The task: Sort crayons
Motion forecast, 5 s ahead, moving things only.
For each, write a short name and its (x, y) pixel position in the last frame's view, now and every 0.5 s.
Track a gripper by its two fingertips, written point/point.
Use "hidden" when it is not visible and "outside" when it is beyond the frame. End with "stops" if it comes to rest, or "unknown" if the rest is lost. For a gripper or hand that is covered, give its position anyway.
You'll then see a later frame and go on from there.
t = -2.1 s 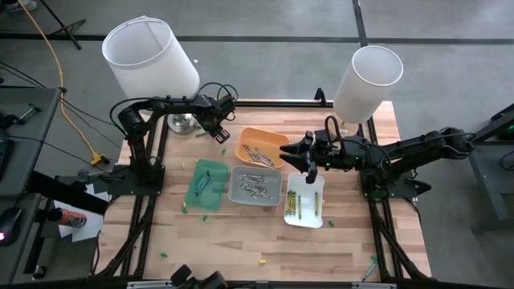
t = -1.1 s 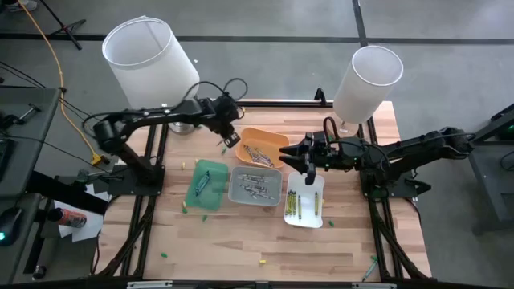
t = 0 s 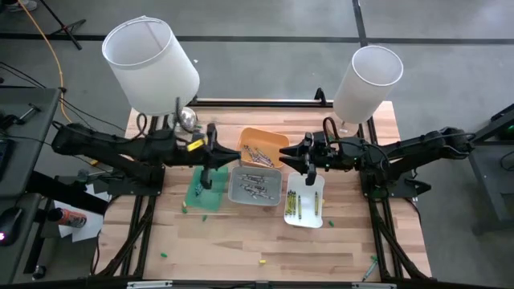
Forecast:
green crayon: (240, 160) (210, 167) (210, 168) (206, 177) (201, 187) stops
robot's left gripper: (242, 154)/(242, 154) (209, 162)/(209, 162) (208, 159)/(208, 159) (216, 168)/(216, 168) (211, 180)/(211, 180) (212, 182)/(212, 182) (211, 185)/(211, 185) (209, 183)/(211, 185) (208, 178)/(212, 182) (223, 142)/(223, 149) (221, 140)/(221, 148)
robot's right gripper: (280, 158)/(280, 151) (279, 158)/(280, 152) (279, 159)/(280, 152) (279, 159)/(280, 152) (279, 161)/(280, 154) (279, 160)/(280, 153) (279, 160)/(280, 153) (279, 160)/(280, 153) (279, 160)/(280, 153) (279, 161)/(280, 155) (301, 226)/(301, 223)

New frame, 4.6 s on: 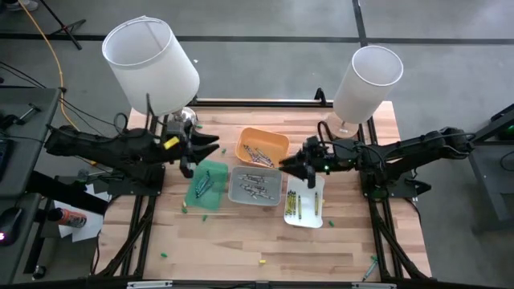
green crayon: (370, 271) (370, 271) (370, 271) (370, 271) (370, 271) (368, 270) (360, 265) (353, 259) (349, 259) (346, 259) hidden
white tray: (304, 200) (304, 200) (304, 200) (304, 200) (304, 200) (304, 200) (304, 200) (304, 199) (302, 195) (300, 192) (299, 190)
robot's right gripper: (279, 165)/(279, 160) (312, 242)/(313, 239) (365, 275)/(370, 269) (373, 273)/(375, 270) (380, 272)/(380, 272) (369, 270)/(369, 270) (362, 262)/(362, 262) (359, 248)/(359, 248) (353, 240)/(353, 240) (354, 236)/(354, 236) (352, 258)/(355, 257)

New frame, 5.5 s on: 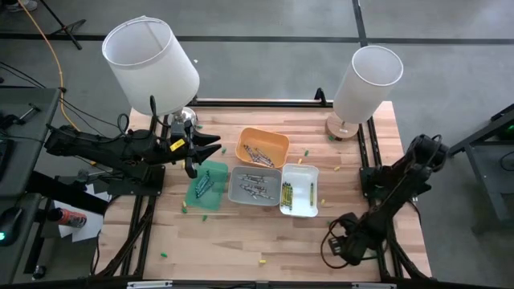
green crayon: hidden hidden hidden hidden hidden (252, 164) (250, 163) (248, 163) (247, 163) (244, 159) (228, 149)
robot's left gripper: (220, 138)/(221, 145) (220, 138)/(221, 145) (220, 138)/(221, 145) (220, 138)/(221, 145) (220, 138)/(221, 145) (220, 138)/(221, 145) (227, 145)/(227, 153) (249, 164)/(249, 172) (253, 164)/(253, 171) (253, 164)/(253, 164) (228, 149)/(228, 149)
robot's right gripper: (346, 249)/(356, 246) (343, 248)/(352, 246) (348, 247)/(349, 247) (339, 250)/(339, 250) (295, 221)/(295, 221) (254, 161)/(254, 161) (247, 158)/(247, 158) (247, 159)/(247, 159) (247, 159)/(247, 159) (247, 160)/(248, 158) (275, 149)/(279, 138)

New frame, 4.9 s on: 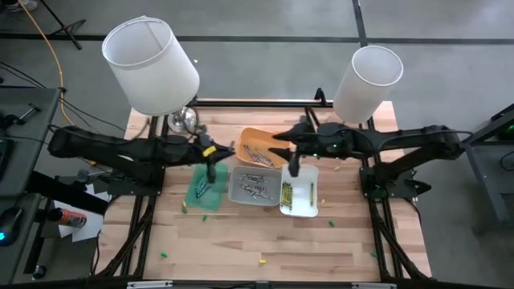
green crayon: (231, 149) (215, 150) (207, 158) (201, 169) (194, 173) hidden hidden hidden (215, 192) stops
robot's left gripper: (236, 152)/(236, 152) (213, 149)/(213, 149) (212, 160)/(212, 160) (204, 181)/(204, 182) (195, 182)/(195, 182) (203, 182)/(203, 182) (206, 188)/(206, 188) (209, 192)/(210, 193) (207, 189)/(211, 193) (189, 161)/(190, 162) (183, 175)/(183, 175)
robot's right gripper: (266, 149)/(269, 138) (298, 160)/(304, 150) (297, 163)/(303, 157) (298, 159)/(305, 154) (300, 158)/(307, 153) (303, 160)/(310, 154) (306, 162)/(314, 156) stops

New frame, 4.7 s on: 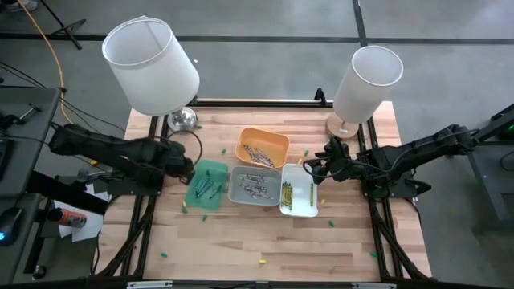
green crayon: (205, 189) (205, 189) (208, 189) (215, 190) stops
green crayon: (215, 192) (215, 192) (220, 192) (229, 193) (232, 193) stops
green tray: (206, 185) (206, 185) (211, 186) (218, 187) stops
robot's left gripper: (177, 167)/(177, 167) (188, 180)/(188, 180) (192, 188)/(192, 188) (203, 189)/(203, 189) (202, 181)/(202, 181) (205, 161)/(205, 161) (209, 159)/(209, 159) (209, 159)/(209, 159) (209, 159)/(209, 159) (223, 149)/(223, 149) (229, 130)/(229, 130)
robot's right gripper: (307, 161)/(315, 155) (307, 161)/(315, 155) (307, 161)/(315, 155) (308, 172)/(315, 164) (301, 164)/(307, 158) (275, 147)/(276, 146) (279, 151)/(279, 151) (286, 159)/(286, 159) (290, 155)/(290, 155) (298, 152)/(298, 152) (304, 159)/(304, 159)

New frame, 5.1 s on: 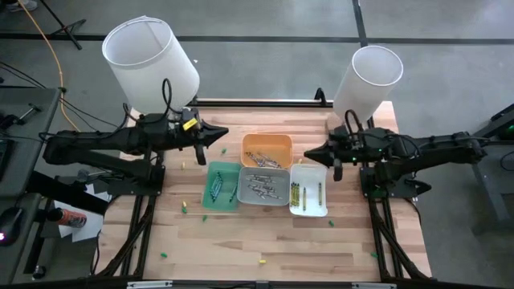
robot's left gripper: (228, 130)/(228, 130) (219, 137)/(219, 137) (209, 142)/(209, 142) (206, 141)/(206, 141) (206, 142)/(206, 142) (210, 142)/(210, 142) (206, 141)/(206, 141) (195, 146)/(195, 146) (195, 152)/(195, 152) (191, 146)/(191, 146) (187, 144)/(187, 144)
robot's right gripper: (305, 156)/(305, 156) (303, 147)/(303, 147) (303, 147)/(303, 147) (303, 148)/(303, 148) (310, 168)/(310, 168) (329, 166)/(329, 166) (317, 160)/(317, 160) (298, 162)/(298, 162) stops

